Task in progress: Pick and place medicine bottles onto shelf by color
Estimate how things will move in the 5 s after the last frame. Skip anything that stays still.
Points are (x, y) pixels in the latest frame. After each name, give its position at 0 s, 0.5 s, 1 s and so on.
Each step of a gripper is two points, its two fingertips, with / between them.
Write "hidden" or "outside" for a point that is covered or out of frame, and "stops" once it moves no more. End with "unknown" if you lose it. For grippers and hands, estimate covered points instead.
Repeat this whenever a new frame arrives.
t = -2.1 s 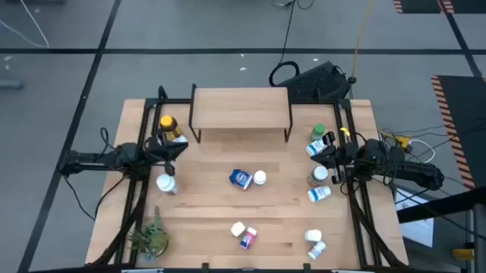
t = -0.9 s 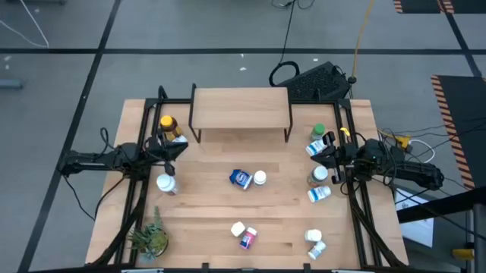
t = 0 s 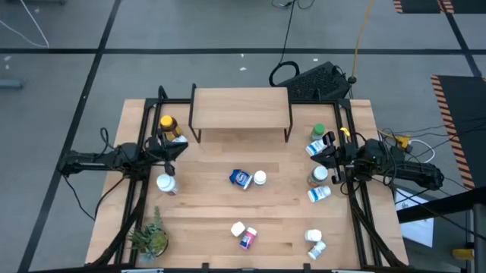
robot's left gripper: (189, 144)/(189, 146) (189, 144)/(189, 146) (189, 144)/(189, 146) (189, 144)/(189, 146) (188, 142)/(188, 144) (178, 133)/(179, 134) (179, 131)/(180, 132) (182, 131)/(183, 133) (192, 136)/(194, 139) (174, 120)/(182, 126) (163, 120)/(174, 124)
robot's right gripper: (309, 159)/(309, 159) (309, 159)/(309, 159) (309, 159)/(309, 159) (309, 159)/(309, 159) (307, 158)/(307, 158) (308, 150)/(308, 150) (308, 138)/(311, 132) (312, 135)/(315, 127) (307, 146)/(306, 136) (305, 148)/(305, 139) (304, 139)/(306, 130)

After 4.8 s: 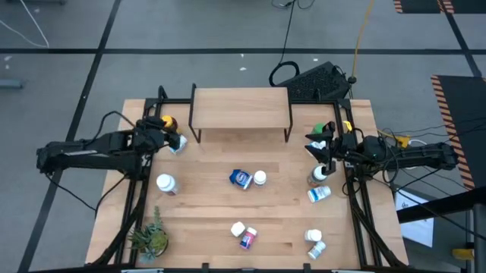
brown bottle with yellow cap: (171, 128) (171, 127) (172, 124) (173, 122) (174, 121) stops
robot's left gripper: (167, 122)/(177, 127) (161, 121)/(172, 124) (163, 119)/(173, 122) (164, 118)/(171, 120) (166, 119)/(170, 121) (164, 109)/(179, 113) (165, 111)/(179, 114) (167, 110)/(181, 113) (161, 108)/(176, 109) (163, 111)/(180, 112) (168, 111)/(181, 114)

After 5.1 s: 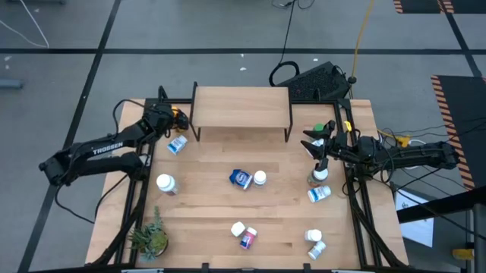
brown bottle with yellow cap: (177, 119) (177, 119) (177, 119) (177, 119) (177, 119) (176, 119) (175, 118) (175, 118) (177, 111) (181, 100) (197, 93)
robot's left gripper: (169, 111)/(181, 114) (169, 111)/(179, 113) (169, 110)/(179, 113) (169, 110)/(179, 113) (169, 111)/(179, 113) (170, 111)/(180, 114) (169, 109)/(179, 112) (169, 109)/(179, 113) (171, 103)/(180, 108) (176, 89)/(185, 96) (195, 79)/(202, 89)

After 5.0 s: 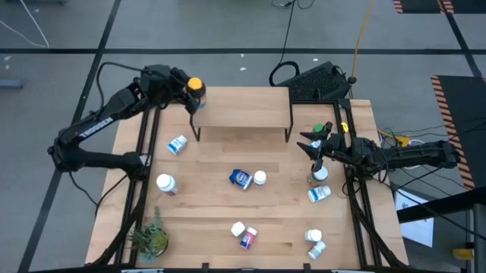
brown bottle with yellow cap: (197, 93) (210, 95) (210, 87) stops
robot's left gripper: (195, 79)/(202, 89) (209, 82)/(215, 92) (209, 73)/(215, 81) (208, 72)/(215, 83) (204, 67)/(212, 81) (186, 103)/(195, 116) (187, 130)/(197, 143) (179, 160)/(188, 174) (161, 167)/(168, 182) stops

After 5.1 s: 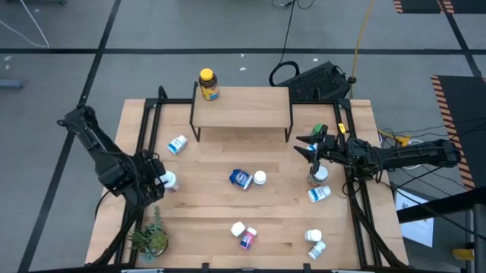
white bottle with purple label: (169, 181) (169, 181) (169, 181) (171, 177) (187, 148) (206, 99) (208, 96) (207, 97) stops
robot's left gripper: (162, 164)/(168, 180) (163, 167)/(169, 183) (165, 170)/(170, 184) (169, 168)/(174, 179) (181, 138)/(189, 149) (198, 90)/(207, 100) (200, 87)/(209, 95) (201, 89)/(212, 98) (183, 85)/(196, 98) (171, 129)/(183, 140) (169, 136)/(183, 147)

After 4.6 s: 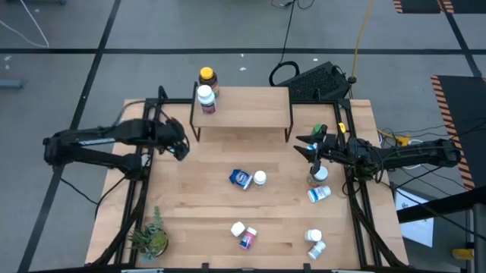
small white bottle with blue label: (178, 145) (179, 146) (180, 148) (186, 153) (196, 160) (210, 164) (232, 165) (235, 157) (236, 155) (240, 159) (245, 166)
robot's left gripper: (172, 134)/(184, 145) (169, 136)/(183, 146) (172, 140)/(186, 150) (179, 150)/(187, 157) (184, 157)/(191, 164) (211, 169)/(213, 180) (234, 157)/(238, 169) (236, 149)/(242, 160) (238, 149)/(243, 160) (238, 151)/(245, 167) (238, 161)/(242, 179)
robot's right gripper: (294, 146)/(296, 138) (294, 147)/(296, 138) (294, 148)/(295, 140) (294, 148)/(295, 140) (291, 157)/(291, 148) (273, 175)/(270, 165) (247, 170)/(249, 155) (236, 167)/(240, 153) (234, 161)/(237, 150) (238, 161)/(241, 150) (250, 176)/(249, 166)

